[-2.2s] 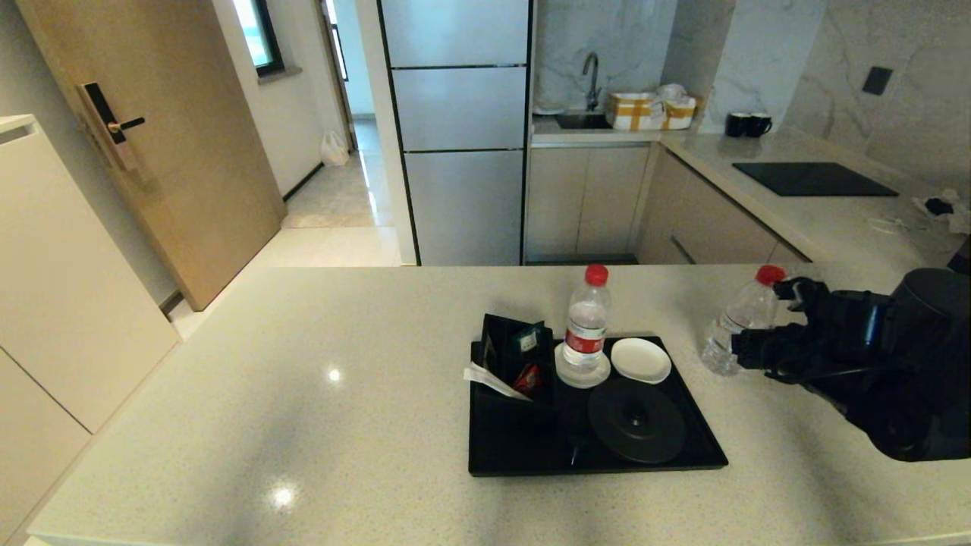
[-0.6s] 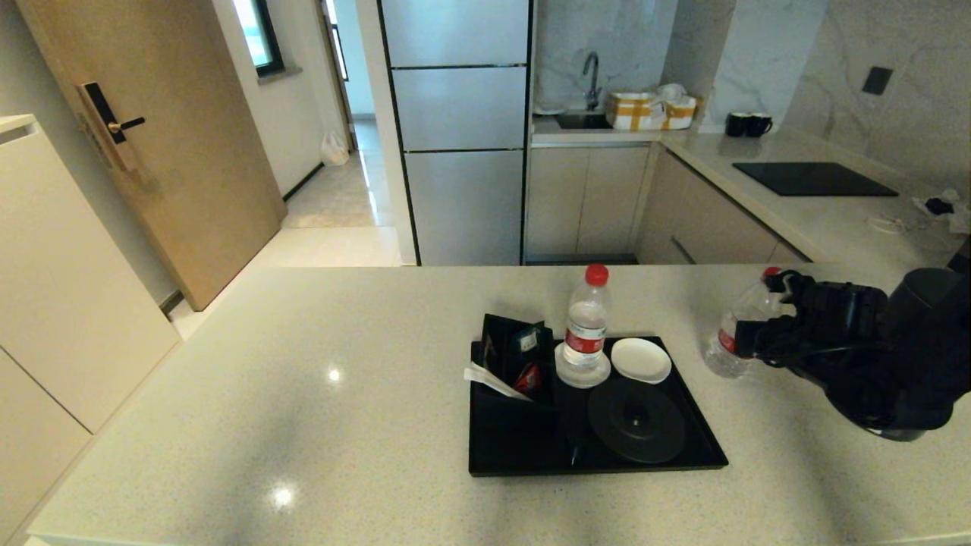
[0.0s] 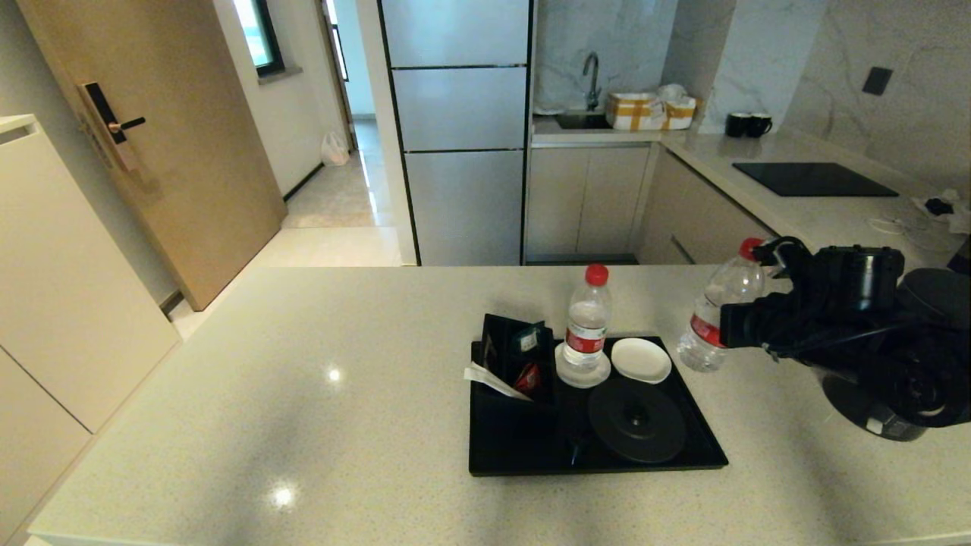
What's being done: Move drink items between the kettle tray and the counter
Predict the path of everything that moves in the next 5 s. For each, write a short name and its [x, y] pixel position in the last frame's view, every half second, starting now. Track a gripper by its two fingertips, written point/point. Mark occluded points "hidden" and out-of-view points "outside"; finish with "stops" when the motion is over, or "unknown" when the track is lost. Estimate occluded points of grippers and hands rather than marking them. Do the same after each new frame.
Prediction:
clear water bottle with red cap: [721, 308] [697, 313] [674, 317] [652, 321] stops
robot's right gripper: [700, 304]/[730, 301] [664, 301]/[695, 295] [646, 312]/[675, 306] [635, 321]/[663, 316] [629, 316]/[657, 311] [636, 316]/[663, 312] [637, 319]/[665, 314] [629, 320]/[675, 313] [638, 328]/[692, 319] [675, 336]/[739, 328] [768, 367]/[780, 366]

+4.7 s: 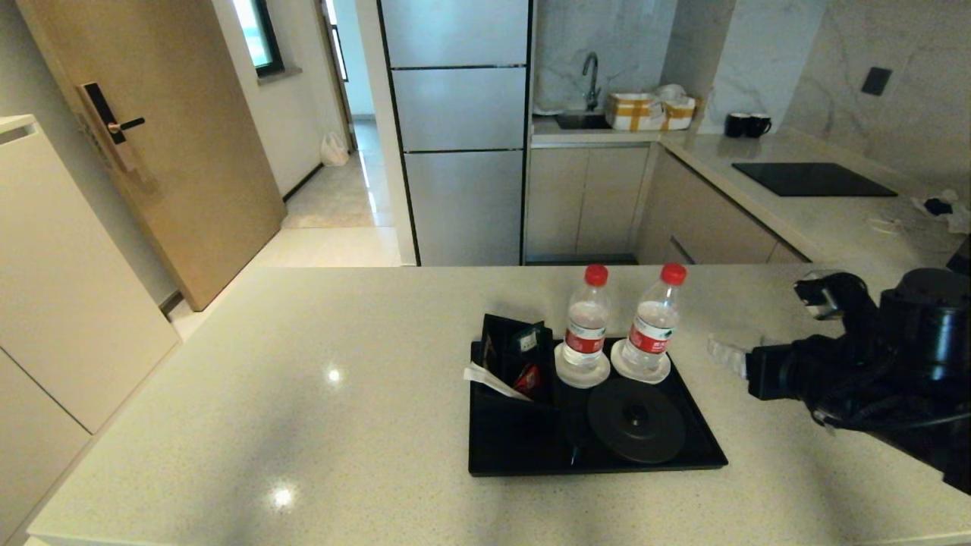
robot's right gripper: [707, 342]/[758, 336] [813, 372]/[815, 372] [953, 410]/[955, 411] outside outside outside outside [964, 394]/[969, 394] [929, 393]/[954, 392] [906, 387]/[937, 384] [889, 389]/[922, 383]

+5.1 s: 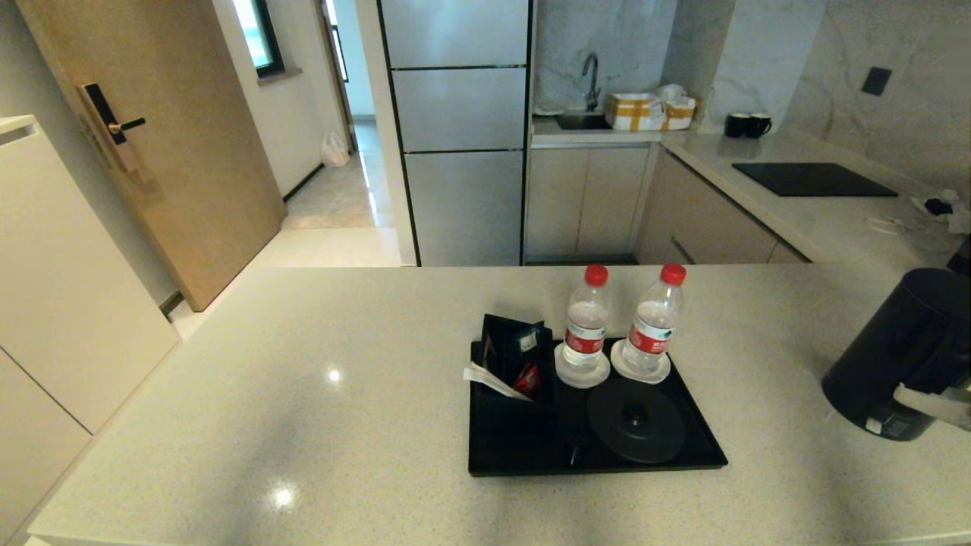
black electric kettle: [904, 355] [904, 355] [904, 352] [904, 352] [904, 352] [902, 356] [901, 359] [899, 369] [890, 386] [885, 382] [880, 378]
robot's right gripper: [886, 389]/[918, 384] [869, 386]/[902, 378] [860, 383]/[892, 376] [846, 386]/[877, 378] [835, 384]/[864, 374] [844, 381]/[856, 378] [846, 382]/[854, 379] [855, 370]/[862, 367] [836, 373]/[844, 368] [823, 371]/[831, 364] [815, 364]/[823, 356]

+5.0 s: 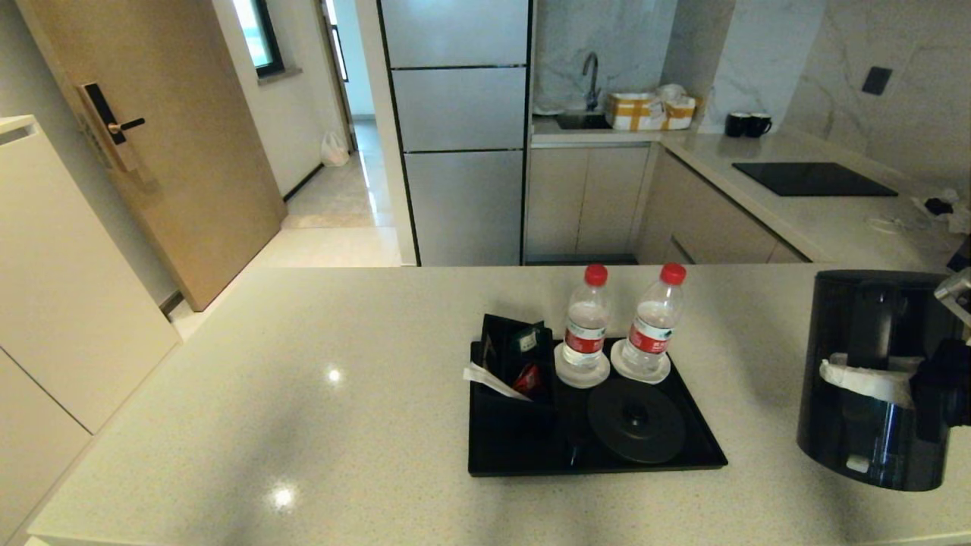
black electric kettle: [880, 378] [817, 369] [755, 361] [700, 353] [674, 353] [663, 354] [671, 358] [680, 361] [683, 363] [671, 364] [663, 366]
robot's right gripper: [815, 364]/[823, 356] [758, 373]/[765, 363] [688, 345]/[697, 335] [637, 348]/[646, 338] [612, 346]/[622, 336] [601, 350]/[611, 341] [611, 367]/[621, 358] [619, 384]/[629, 374] [606, 396]/[615, 386] [586, 411]/[596, 401] [592, 426]/[601, 415]

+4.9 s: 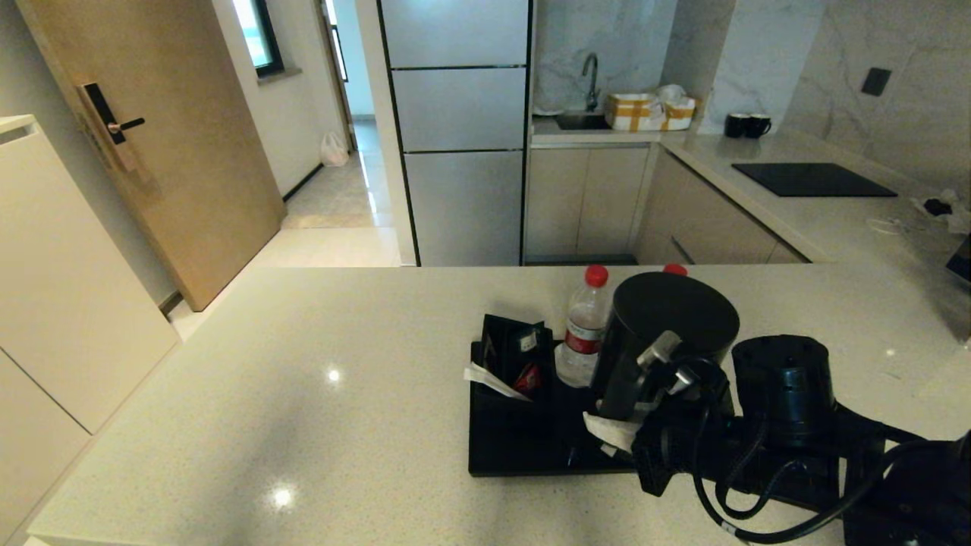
robot's right gripper: [589, 423]/[598, 412] [597, 439]/[607, 428] [596, 444]/[606, 433] [593, 454]/[613, 431] [589, 467]/[624, 427] [596, 480]/[638, 429] [612, 481]/[659, 430] [688, 446]/[728, 419] [820, 381]/[822, 381] outside outside

